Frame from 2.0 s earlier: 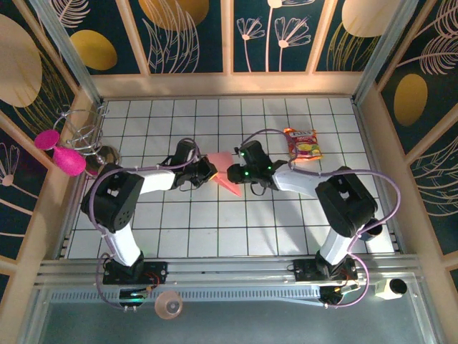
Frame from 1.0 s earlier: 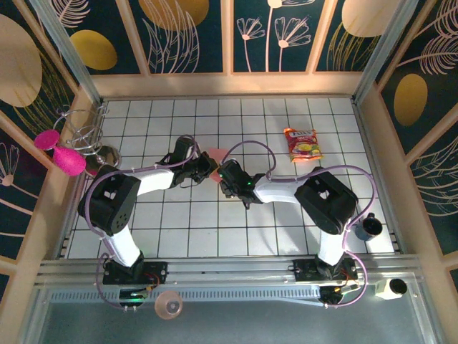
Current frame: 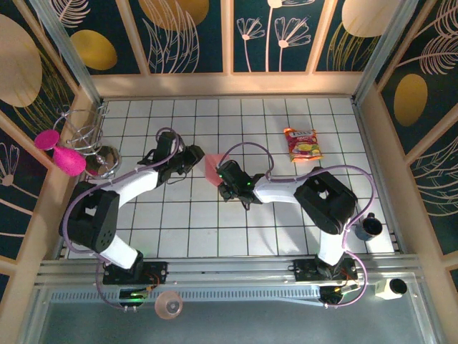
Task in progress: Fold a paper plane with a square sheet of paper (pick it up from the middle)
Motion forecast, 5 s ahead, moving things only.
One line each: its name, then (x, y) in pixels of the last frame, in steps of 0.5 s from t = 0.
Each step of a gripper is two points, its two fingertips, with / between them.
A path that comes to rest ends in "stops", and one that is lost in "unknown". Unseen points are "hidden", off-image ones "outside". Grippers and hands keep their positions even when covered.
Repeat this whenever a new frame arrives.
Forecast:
robot's left gripper: (196, 160)/(202, 154) (194, 173)/(200, 167) (204, 179)/(210, 173) (212, 181)/(218, 175) (212, 182)/(218, 175) (213, 182)/(218, 175) (211, 171)/(218, 164) (209, 172)/(216, 166) (211, 171)/(216, 167) (214, 170)/(214, 170) (214, 169)/(214, 169)

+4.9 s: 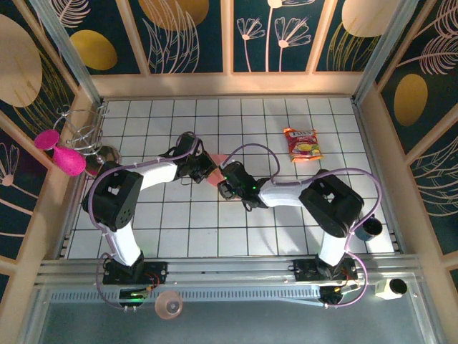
robot's left gripper: (214, 169)/(214, 169) (214, 169)/(214, 169) (215, 169)/(215, 169) (204, 165)/(210, 157) (192, 164)/(200, 155) (207, 172)/(213, 165) (213, 177)/(219, 170) (217, 179)/(220, 175) (222, 177)/(224, 175) stops

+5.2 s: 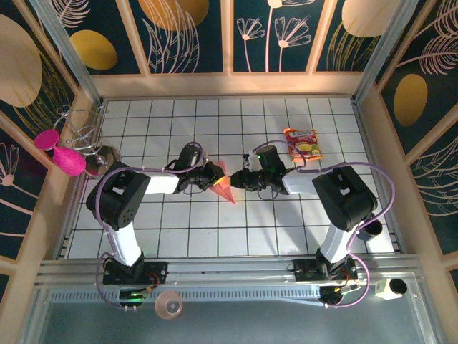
robot's right gripper: (229, 183)/(232, 184) (227, 192)/(231, 192) (228, 194)/(230, 194) (229, 194)/(230, 194) (230, 194)/(230, 194) (230, 194)/(230, 194) (230, 194)/(230, 194) (228, 192)/(232, 193) (230, 186)/(233, 187) (227, 194)/(229, 194) (227, 196)/(229, 196)

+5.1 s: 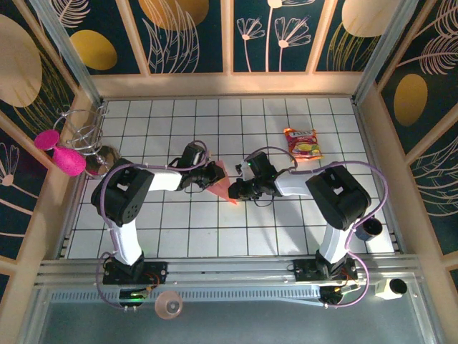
robot's right gripper: (227, 196)/(229, 196) (228, 196)/(230, 197) (228, 197)/(230, 197) (230, 197)/(232, 198) (232, 198)/(233, 199) (234, 191)/(238, 191) (232, 195)/(236, 194) (233, 197)/(235, 196) stops

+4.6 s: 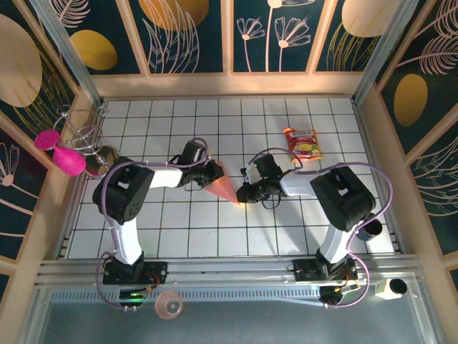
robot's right gripper: (236, 199)/(236, 199) (236, 199)/(236, 199) (237, 191)/(240, 191) (229, 191)/(230, 190) (231, 195)/(231, 195) (233, 196)/(233, 196) stops

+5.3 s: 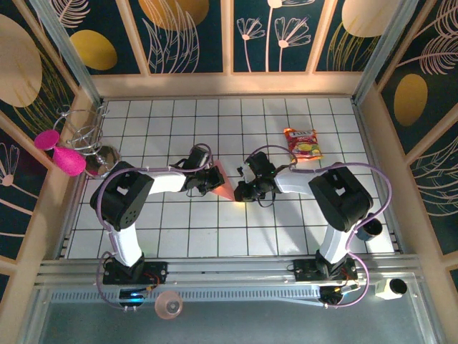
robot's left gripper: (221, 183)/(221, 182) (221, 183)/(221, 182) (221, 182)/(221, 182) (221, 182)/(221, 181) (221, 181)/(222, 180) (222, 180)/(222, 180) (223, 175)/(223, 175) (226, 181)/(226, 180) (220, 179)/(220, 179) (205, 166)/(206, 165) (187, 157)/(188, 157)
robot's right gripper: (235, 199)/(236, 199) (237, 196)/(237, 196) (230, 191)/(230, 191) (235, 197)/(235, 197) (240, 195)/(240, 195) (231, 187)/(231, 187) stops

